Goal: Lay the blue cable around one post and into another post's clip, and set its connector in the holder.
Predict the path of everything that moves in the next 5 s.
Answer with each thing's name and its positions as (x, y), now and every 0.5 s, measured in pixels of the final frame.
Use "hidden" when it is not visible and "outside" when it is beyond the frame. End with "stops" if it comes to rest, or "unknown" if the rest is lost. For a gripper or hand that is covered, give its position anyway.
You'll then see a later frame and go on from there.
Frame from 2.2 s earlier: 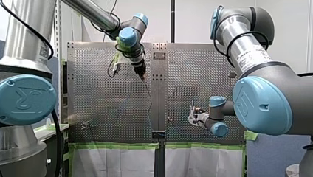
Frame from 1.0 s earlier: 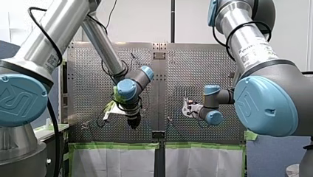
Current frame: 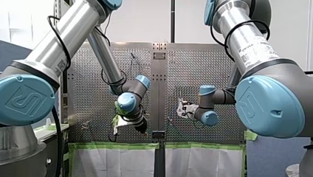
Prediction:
blue cable with connector: (145, 134) (150, 135) (154, 134) (156, 131) (156, 128) (156, 126) (156, 124) stops
robot's left gripper: (144, 129) (148, 133) (153, 129) (158, 128) (162, 127) (161, 125) (164, 120) (169, 118) (166, 124) stops
robot's right gripper: (185, 106) (185, 106) (185, 105) (184, 105) (184, 105) (185, 105) (189, 105) (193, 114) (197, 120) (197, 118) (198, 118)

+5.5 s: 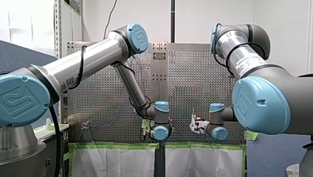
robot's left gripper: (166, 122) (164, 122) (162, 122) (163, 123) (163, 122) (163, 124) (162, 122) (158, 124) (162, 120) (166, 119) (166, 118)

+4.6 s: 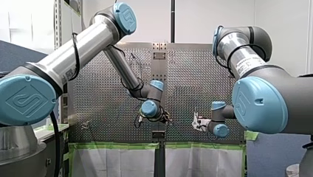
blue cable with connector: (155, 120) (155, 120) (156, 119) (156, 119) (156, 119) (156, 119) (156, 119) (155, 119) (154, 120) (151, 121) (146, 122)
robot's left gripper: (166, 118) (167, 118) (172, 116) (173, 116) (172, 116) (172, 116) (172, 116) (172, 116) (171, 116) (165, 113) (150, 110)

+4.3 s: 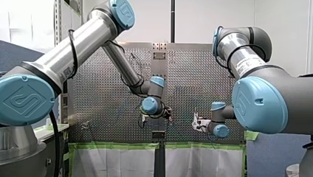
blue cable with connector: (153, 120) (148, 121) (143, 122) (140, 122) (138, 122) (138, 122) (138, 122) (138, 122) (139, 122) (139, 123) (142, 123)
robot's left gripper: (169, 114) (156, 112) (145, 101) (134, 86) (128, 72) (127, 56) (128, 61) (128, 67) (130, 69) stops
robot's right gripper: (201, 122) (201, 122) (200, 122) (200, 122) (201, 125) (201, 125) (201, 125) (201, 125) (201, 125) (201, 120) (204, 113)

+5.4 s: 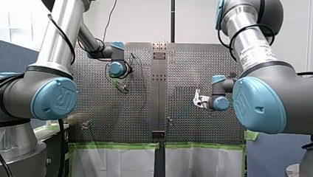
blue cable with connector: (146, 122) (155, 122) (165, 120) (170, 119) stops
robot's right gripper: (203, 104) (208, 90) (211, 76) (217, 68) (225, 59) (232, 65) (234, 68) (235, 74) stops

